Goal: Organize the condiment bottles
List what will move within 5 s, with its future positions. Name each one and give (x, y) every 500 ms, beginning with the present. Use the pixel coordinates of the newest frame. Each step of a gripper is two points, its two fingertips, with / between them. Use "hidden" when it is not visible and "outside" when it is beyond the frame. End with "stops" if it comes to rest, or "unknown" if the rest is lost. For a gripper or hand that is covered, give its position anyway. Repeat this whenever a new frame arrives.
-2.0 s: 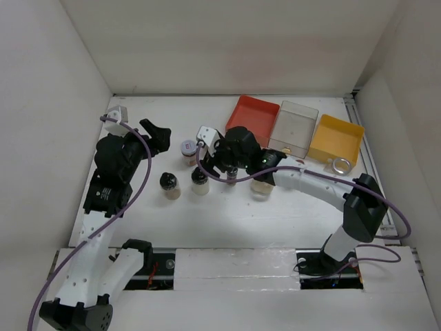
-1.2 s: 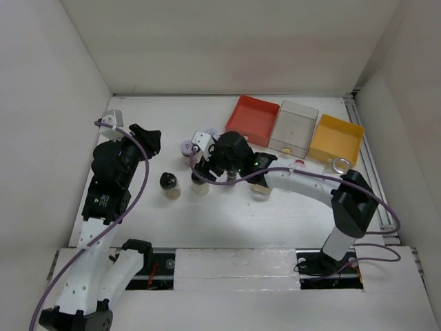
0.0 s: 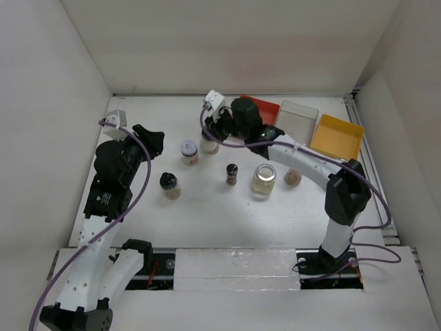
black-capped bottle of white powder: (209, 141) (249, 91) (250, 102) (248, 108) (248, 108) (248, 108) (248, 108) (248, 108) (248, 107) (245, 105) (245, 103)
black-capped bottle of tan powder: (170, 186) (170, 186) (170, 186) (170, 186) (170, 186) (170, 186) (170, 186) (168, 183) (230, 95) (263, 102) (265, 103)
robot's left gripper: (151, 135)/(162, 132) (154, 134)/(164, 132) (155, 134)/(165, 132) (155, 134)/(165, 132) (154, 134)/(165, 131) (131, 135)/(149, 127) (121, 137)/(138, 128) (125, 138)/(141, 128) (133, 136)/(150, 128) (136, 136)/(153, 128) (138, 135)/(155, 128)
robot's right gripper: (205, 129)/(208, 124) (244, 79)/(249, 76) (245, 91)/(250, 88) (244, 97)/(248, 94) (241, 87)/(255, 79) (176, 162)/(180, 145) (164, 182)/(165, 169) (163, 177)/(164, 171) (245, 72)/(250, 68) (265, 92)/(270, 90) (266, 92)/(271, 90)

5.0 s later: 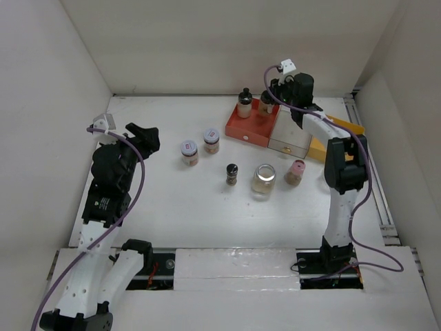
small dark pepper shaker: (232, 174) (232, 174) (232, 174) (232, 174) (229, 173) (240, 109) (242, 118) stops
robot's right gripper: (266, 92)/(271, 90) (263, 100)/(272, 96) (237, 110)/(248, 101) (227, 178)/(239, 163) (224, 175)/(231, 167) (235, 109)/(244, 103) (240, 120)/(248, 115) (235, 121)/(247, 114) (220, 128)/(233, 116) (257, 156)/(277, 146) (294, 155)/(313, 154)

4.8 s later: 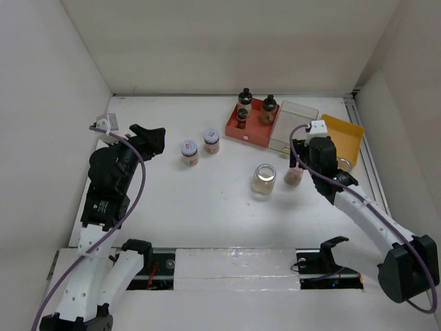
pink-capped spice bottle: (294, 173) (294, 173) (286, 147) (270, 127) (261, 124) (260, 126) hidden (260, 126) stops
white-lidded sauce jar: (212, 141) (212, 141) (212, 141) (212, 141) (212, 141) (212, 141) (212, 141) (212, 141) (212, 141) (215, 143) (279, 79)
robot's right gripper: (292, 153)/(312, 151) (288, 164)/(306, 162) (286, 150)/(298, 148) (259, 113)/(270, 110) (256, 119)/(266, 115) (251, 124)/(267, 118) (216, 123)/(233, 109) (202, 145)/(215, 131) (203, 142)/(216, 130) (208, 144)/(218, 134) (273, 79)/(289, 72)

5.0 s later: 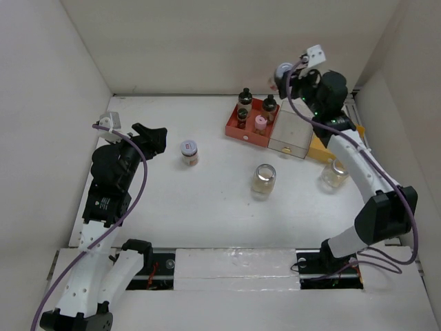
white-lidded sauce jar: (281, 77) (297, 114) (295, 119) stops
white-lidded sauce jar: (189, 152) (189, 152) (189, 152) (189, 152) (189, 152) (189, 152) (189, 152) (189, 152) (190, 152) (216, 130) (291, 129)
robot's right gripper: (273, 79)/(290, 72) (292, 110)/(307, 108) (291, 113)/(305, 111) (290, 114)/(304, 112) (284, 86)/(294, 83) (196, 151)/(206, 132) (182, 157)/(191, 140) (180, 155)/(187, 141) (181, 157)/(189, 142) (201, 141)/(210, 128) (330, 91)/(349, 91)

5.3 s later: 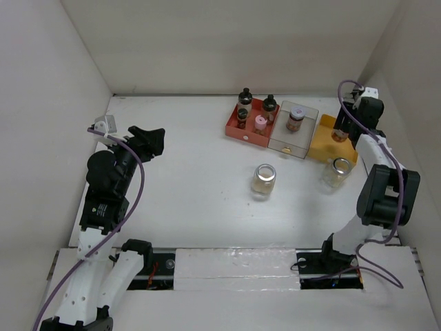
large glass jar with silver rim: (263, 179) (263, 179) (263, 179) (263, 179) (263, 179) (263, 179) (263, 179) (269, 169) (290, 137) (294, 130) (294, 132)
robot's right gripper: (338, 120)/(354, 123) (335, 128)/(349, 132) (334, 120)/(354, 124) (315, 100)/(321, 100) (259, 168)/(279, 157) (250, 178)/(270, 166) (255, 175)/(276, 165) (257, 174)/(273, 166) (286, 126)/(304, 123) (291, 120)/(309, 120) (289, 124)/(306, 125)

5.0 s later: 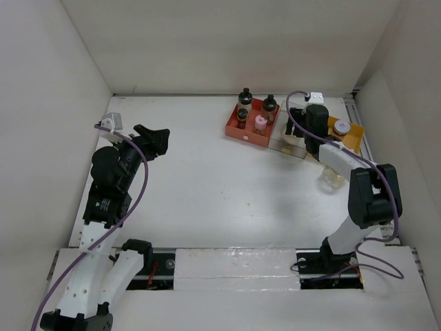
large glass jar with silver rim: (336, 173) (336, 173) (336, 173) (336, 173) (335, 173) (334, 173) (335, 172) (341, 149) (340, 136) stops
robot's left gripper: (149, 134)/(167, 129) (149, 134)/(167, 129) (158, 133)/(177, 130) (170, 136)/(188, 135) (173, 139)/(190, 138) stops
robot's right gripper: (289, 124)/(306, 125) (286, 126)/(305, 128) (303, 113)/(327, 117) (345, 160)/(370, 170) (332, 161)/(356, 166) (328, 162)/(352, 167) (330, 161)/(350, 165) (338, 142)/(359, 146) (338, 125)/(357, 130) (344, 122)/(362, 129) (342, 127)/(359, 135)

